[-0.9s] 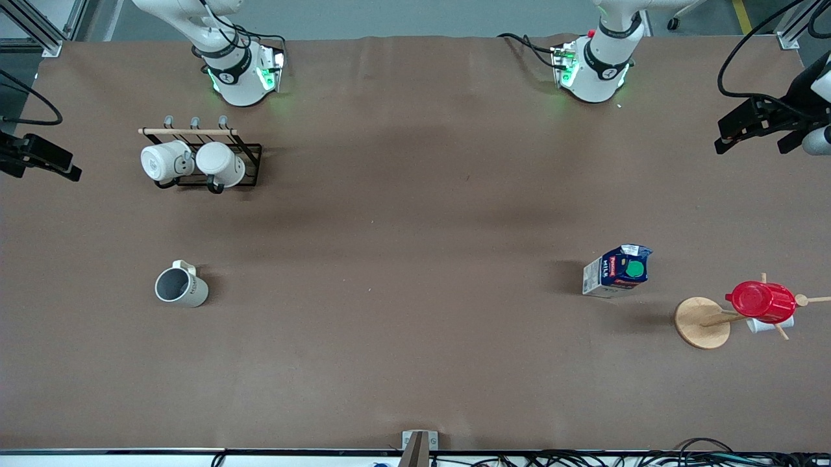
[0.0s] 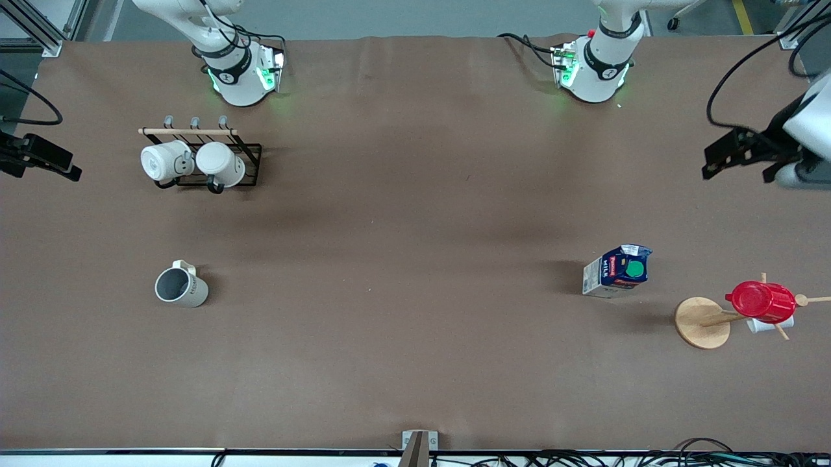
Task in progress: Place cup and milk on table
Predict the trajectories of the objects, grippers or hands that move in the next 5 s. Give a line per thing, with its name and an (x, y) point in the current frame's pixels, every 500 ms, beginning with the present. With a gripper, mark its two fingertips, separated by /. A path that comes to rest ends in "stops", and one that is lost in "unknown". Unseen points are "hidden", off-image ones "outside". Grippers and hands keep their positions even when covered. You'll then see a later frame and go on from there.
grey mug: (180, 284) (180, 284) (180, 284) (180, 284) (209, 279) (254, 270) (317, 264) (381, 259) (398, 256) stops
blue milk carton: (615, 272) (615, 272) (615, 272) (615, 272) (615, 272) (615, 272) (613, 271) (599, 267) (552, 260) (496, 253) (466, 248)
robot's left gripper: (705, 178)/(760, 180) (661, 228)/(708, 231) (637, 255)/(680, 259) (622, 261)/(663, 265) (615, 267)/(651, 270) (616, 267)/(642, 269) (621, 266)/(638, 267) (606, 260)/(622, 262) (552, 252)/(569, 251) (492, 247)/(508, 244) (462, 237)/(477, 232)
robot's right gripper: (27, 173)/(79, 176) (83, 231)/(128, 226) (129, 277)/(167, 268) (145, 288)/(180, 278) (164, 285)/(174, 283) (188, 273)/(190, 273) (314, 256)/(316, 257) (370, 251)/(372, 252) (386, 249)/(387, 250) (379, 248)/(396, 255) (296, 242)/(334, 257)

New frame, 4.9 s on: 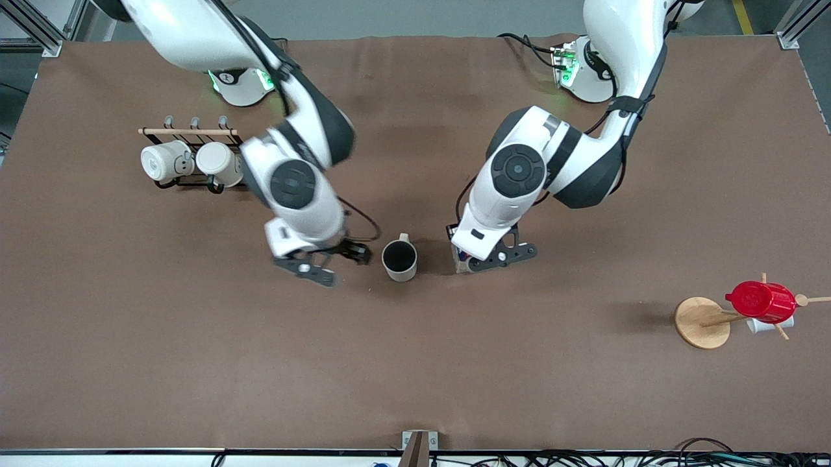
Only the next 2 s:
blue milk carton: (469, 248) (453, 247) (437, 246) stops
robot's left gripper: (466, 239)/(482, 235) (436, 238)/(451, 232) (425, 242)/(444, 233) (432, 247)/(469, 231) (579, 226)/(631, 216)
robot's right gripper: (323, 245)/(359, 259) (138, 227)/(185, 241) (31, 189)/(85, 197) (24, 182)/(75, 188) (26, 181)/(78, 187)

